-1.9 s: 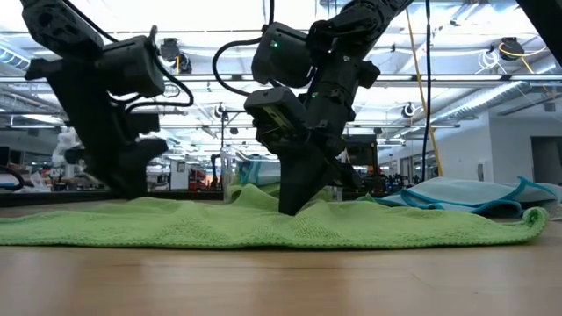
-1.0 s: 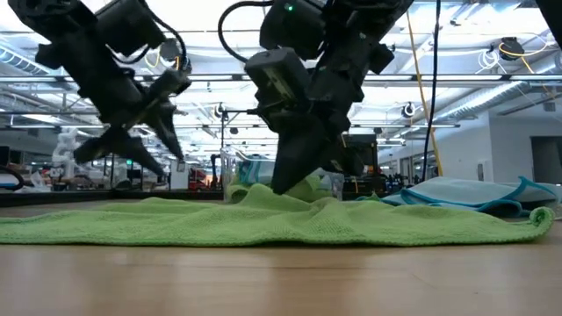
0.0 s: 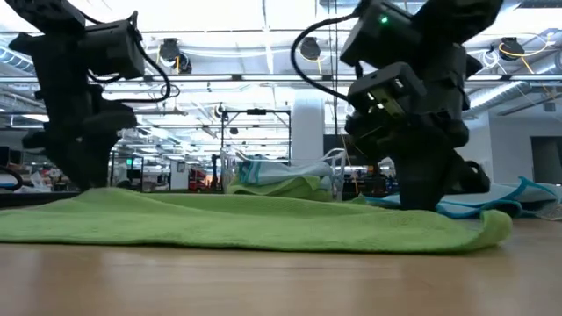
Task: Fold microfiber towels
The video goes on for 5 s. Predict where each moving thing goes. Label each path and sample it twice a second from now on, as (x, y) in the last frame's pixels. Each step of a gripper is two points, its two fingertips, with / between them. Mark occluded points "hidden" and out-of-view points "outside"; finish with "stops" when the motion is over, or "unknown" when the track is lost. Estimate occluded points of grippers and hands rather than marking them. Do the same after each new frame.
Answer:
green microfiber towel: (244, 221) (249, 221) (250, 220) (250, 220) (250, 220) (250, 220) (250, 221) (253, 222) (256, 223) (262, 205) (272, 134)
robot's left gripper: (85, 192)/(100, 190) (132, 139)/(143, 127) (66, 89)/(29, 51) outside outside outside outside outside outside outside outside
robot's right gripper: (424, 233)/(424, 233) (405, 148)/(405, 148) (526, 75)/(494, 100) (546, 176)/(503, 190) (537, 217)/(494, 225) (559, 216)/(490, 227) outside/(501, 237) (545, 237)/(520, 239) (534, 239)/(532, 239) (521, 169)/(520, 170) outside

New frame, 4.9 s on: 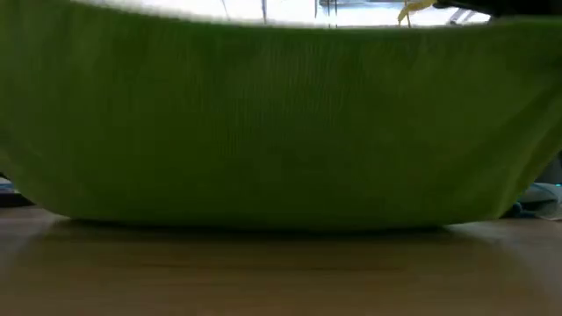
green microfiber towel: (274, 130) (263, 149) (254, 183) (263, 159) (270, 153) (262, 192) (259, 208) (260, 210) (263, 216) (263, 218) (246, 218)
robot's left gripper: outside outside (89, 105)/(89, 105) (3, 5)/(3, 4) outside (4, 99)/(4, 98) (44, 137)/(43, 136) (79, 148)/(79, 147) (65, 178)/(71, 170) (123, 132)/(130, 110) (42, 251)/(42, 248)
robot's right gripper: outside (473, 39)/(473, 40) (407, 143)/(407, 143) (513, 106)/(513, 107) (542, 72)/(542, 72) (449, 153)/(449, 153) (422, 174)/(422, 175) (414, 174)/(413, 176) (395, 155)/(401, 174) (407, 139)/(411, 161) (390, 153)/(391, 158)

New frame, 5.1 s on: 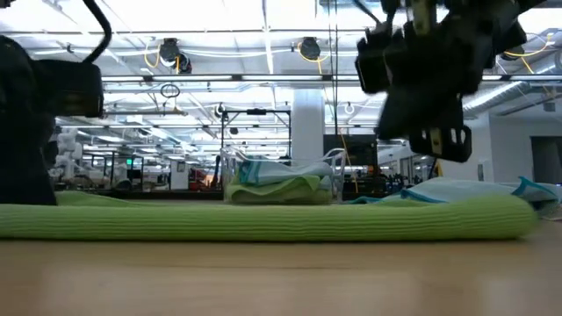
green microfiber towel: (241, 218) (220, 217) (202, 216) (202, 216) (203, 216) (207, 215) (211, 214) stops
robot's left gripper: (39, 244)/(38, 243) (91, 156)/(94, 152) (22, 153)/(49, 146) outside outside/(9, 220) (23, 219)/(23, 219) (67, 203)/(67, 203) (68, 204)/(68, 204) (72, 202)/(72, 202) (72, 202)/(73, 202) (76, 201)/(77, 201)
robot's right gripper: (383, 134)/(384, 136) (387, 105)/(387, 106) (359, 98)/(359, 99) (379, 88)/(379, 89) (390, 91)/(390, 91) (302, 88)/(302, 89) (196, 106)/(198, 111) (165, 148)/(173, 161) (162, 166)/(171, 171) (146, 169)/(162, 174) (148, 204)/(163, 207)

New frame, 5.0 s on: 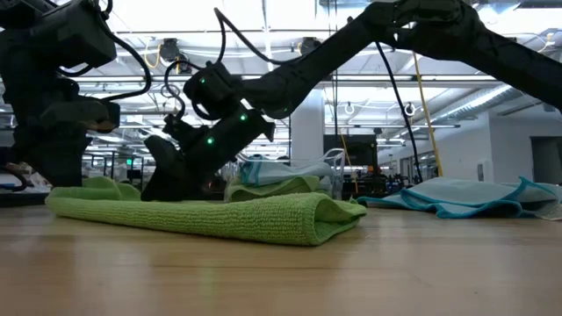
green microfiber towel: (212, 214) (213, 214) (219, 205) (224, 195) (244, 184) (268, 193) (279, 191) (285, 192) (284, 197) (283, 202) (283, 205)
robot's left gripper: (76, 201)/(77, 201) (78, 200)/(78, 200) (108, 165)/(108, 164) (150, 132)/(150, 131) (196, 111)/(196, 110) (194, 150)/(194, 149) (218, 141)/(218, 141) (221, 132)/(222, 130) (218, 93)/(236, 36) (223, 71)/(231, 46) (160, 157)/(207, 104)
robot's right gripper: (148, 204)/(163, 207) (153, 215)/(156, 216) (171, 175)/(171, 175) (220, 161)/(220, 161) (269, 140)/(269, 140) (318, 162)/(318, 162) (366, 170)/(366, 171) (367, 166)/(364, 178) (430, 142)/(415, 173) (385, 89)/(372, 121) (353, 59)/(344, 86)

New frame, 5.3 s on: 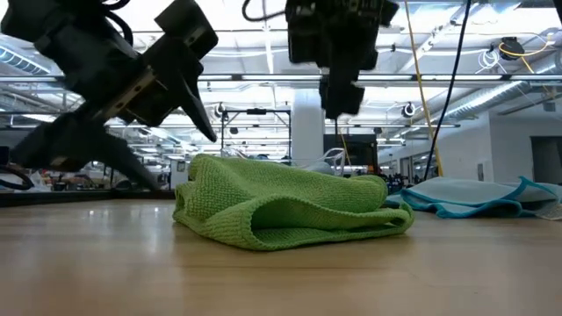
green microfiber towel: (283, 205) (283, 205) (283, 205) (285, 205) (286, 205) (286, 204) (286, 196) (286, 196) (287, 195) (277, 177) (280, 173)
robot's left gripper: (160, 190)/(214, 140) (179, 165)/(199, 144) (175, 171)/(210, 136) (186, 172)/(221, 136) (197, 156)/(232, 117) (142, 159)/(184, 113) (183, 154)/(215, 113) (184, 175)/(220, 114) (237, 170)/(254, 141) (240, 73)/(240, 73) (240, 95)/(240, 95)
robot's right gripper: (334, 93)/(333, 118) (314, 125)/(312, 164) (318, 168)/(311, 196) (348, 185)/(332, 216) (322, 187)/(318, 199) (326, 190)/(325, 191) (327, 174)/(327, 174) (327, 174)/(327, 174) (329, 175)/(328, 175) (292, 107)/(292, 108) (280, 103)/(280, 103)

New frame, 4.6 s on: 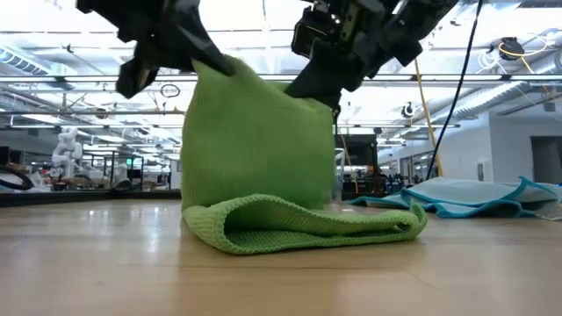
green microfiber towel: (274, 172) (281, 173) (283, 169) (291, 172) (295, 179) (293, 184) (288, 186) (281, 181) (279, 179) (286, 185) (292, 185)
robot's left gripper: (232, 77)/(233, 76) (240, 93)/(240, 93) (229, 78)/(229, 77) (238, 100)/(239, 98) (251, 138)/(252, 137) (241, 148)/(242, 147) (233, 123)/(234, 122) (233, 87)/(234, 87) (224, 99)/(225, 99) (233, 121)/(234, 120) (236, 138)/(236, 137)
robot's right gripper: (284, 100)/(284, 100) (283, 93)/(283, 93) (301, 78)/(301, 79) (343, 123)/(342, 123) (367, 144)/(367, 145) (358, 155)/(358, 156) (299, 142)/(299, 142) (273, 103)/(273, 104) (292, 121)/(292, 121) (331, 146)/(331, 146) (347, 150)/(347, 150)

